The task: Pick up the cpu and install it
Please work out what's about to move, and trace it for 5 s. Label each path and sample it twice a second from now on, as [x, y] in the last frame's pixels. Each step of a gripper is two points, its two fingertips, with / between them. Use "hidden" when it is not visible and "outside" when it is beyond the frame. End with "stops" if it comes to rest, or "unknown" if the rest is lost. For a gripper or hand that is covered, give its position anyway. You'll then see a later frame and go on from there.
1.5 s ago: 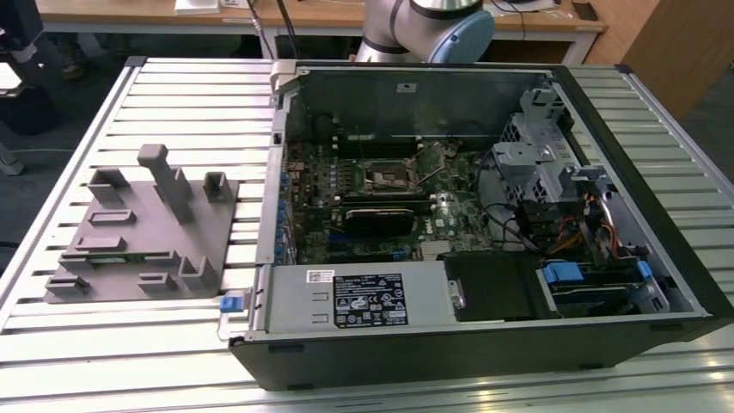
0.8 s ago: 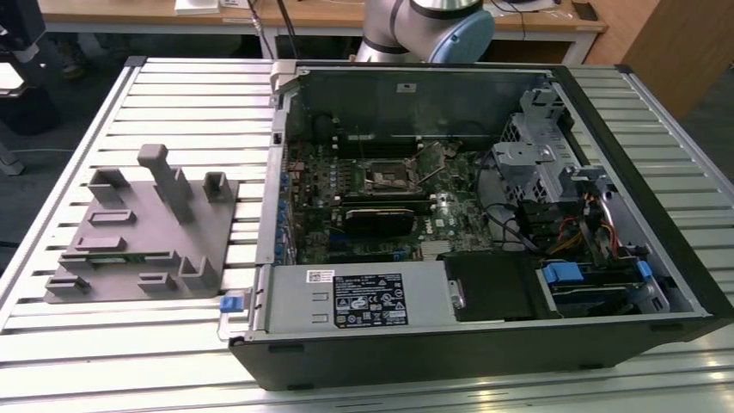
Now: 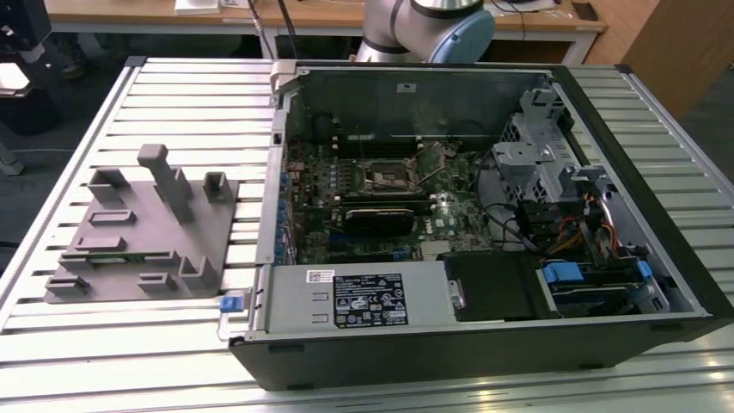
silver square CPU: [5, 79] [11, 80] [18, 80] [24, 80] [28, 80] [33, 80] [38, 80] [44, 80] [50, 80] [56, 80] [63, 80]
gripper: [58, 106]/[12, 105] [63, 106]/[17, 105] [69, 106]/[23, 105] [74, 106]/[28, 105] [79, 106]/[33, 105] [84, 106]/[38, 105] [88, 106]/[43, 105] [94, 106]/[48, 104] [100, 106]/[54, 104] [105, 105]/[60, 104] [111, 105]/[66, 104]

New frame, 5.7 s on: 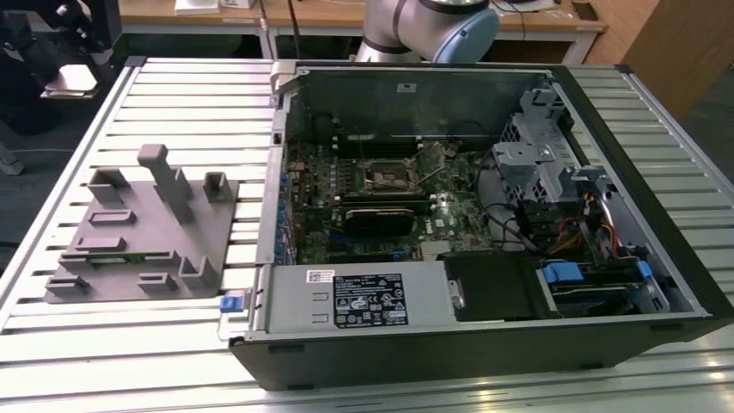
silver square CPU: [71, 80] [76, 80] [81, 80] [86, 80] [91, 80] [96, 80] [102, 81] [107, 81] [112, 81] [117, 81] [123, 81]
gripper: [118, 105]/[73, 104] [123, 105]/[78, 104] [127, 105]/[82, 104] [132, 105]/[87, 104] [136, 105]/[92, 104] [141, 105]/[96, 104] [146, 105]/[101, 104] [150, 105]/[105, 104] [155, 105]/[110, 104] [159, 105]/[115, 104] [164, 105]/[120, 104]

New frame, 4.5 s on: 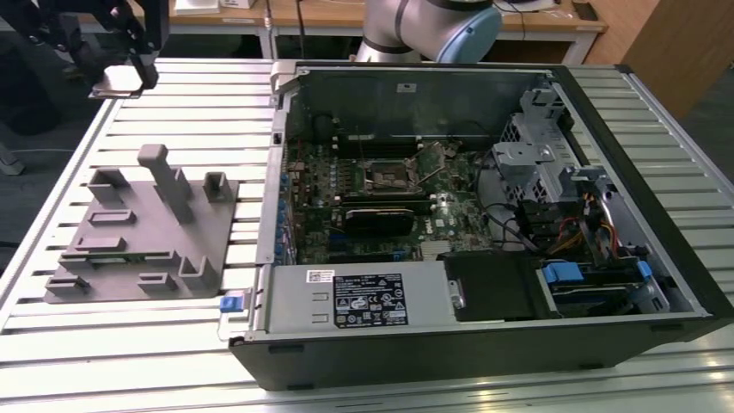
silver square CPU: [117, 81] [123, 81] [128, 81] [134, 81] [140, 81] [146, 81] [152, 81] [158, 81] [165, 81] [171, 81] [177, 81]
gripper: [159, 105]/[115, 104] [164, 105]/[120, 104] [169, 105]/[125, 104] [174, 105]/[130, 104] [179, 104]/[135, 103] [184, 104]/[140, 103] [190, 104]/[146, 103] [197, 104]/[153, 103] [203, 104]/[159, 103] [208, 104]/[165, 103] [214, 104]/[170, 103]

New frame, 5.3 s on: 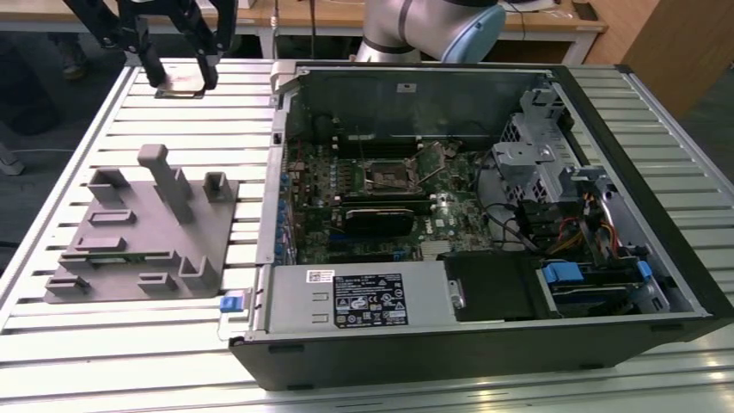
silver square CPU: [180, 81] [187, 81] [196, 82] [207, 82] [218, 83] [230, 83] [242, 83] [254, 83] [268, 84] [273, 86] [289, 88]
gripper: [217, 104]/[173, 103] [222, 104]/[179, 103] [230, 104]/[187, 103] [239, 104]/[196, 103] [251, 103]/[208, 102] [260, 103]/[218, 102] [271, 103]/[228, 102] [283, 103]/[241, 102] [295, 103]/[253, 102] [300, 107]/[258, 106] [317, 109]/[276, 108]

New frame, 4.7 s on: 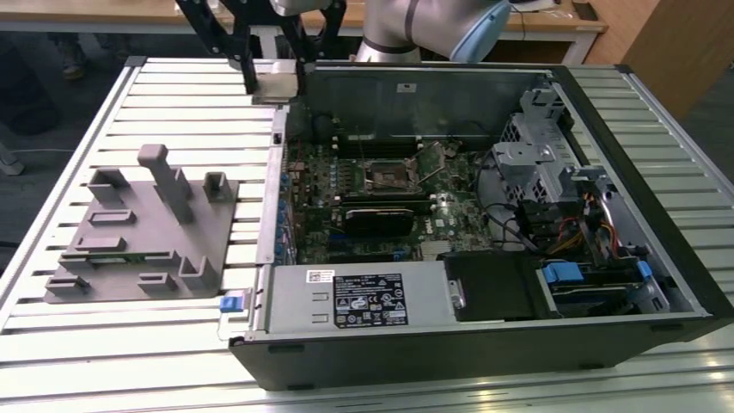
silver square CPU: [275, 87] [297, 89] [317, 90] [334, 88] [350, 86] [367, 84] [381, 82] [388, 79] [396, 74] [404, 70] [408, 69]
gripper: [305, 108]/[263, 107] [325, 109]/[285, 108] [343, 107]/[303, 107] [357, 105]/[318, 104] [371, 101]/[332, 101] [385, 100]/[347, 99] [398, 98]/[360, 97] [406, 93]/[368, 93] [411, 88]/[375, 87] [419, 84]/[383, 83] [424, 80]/[389, 80]

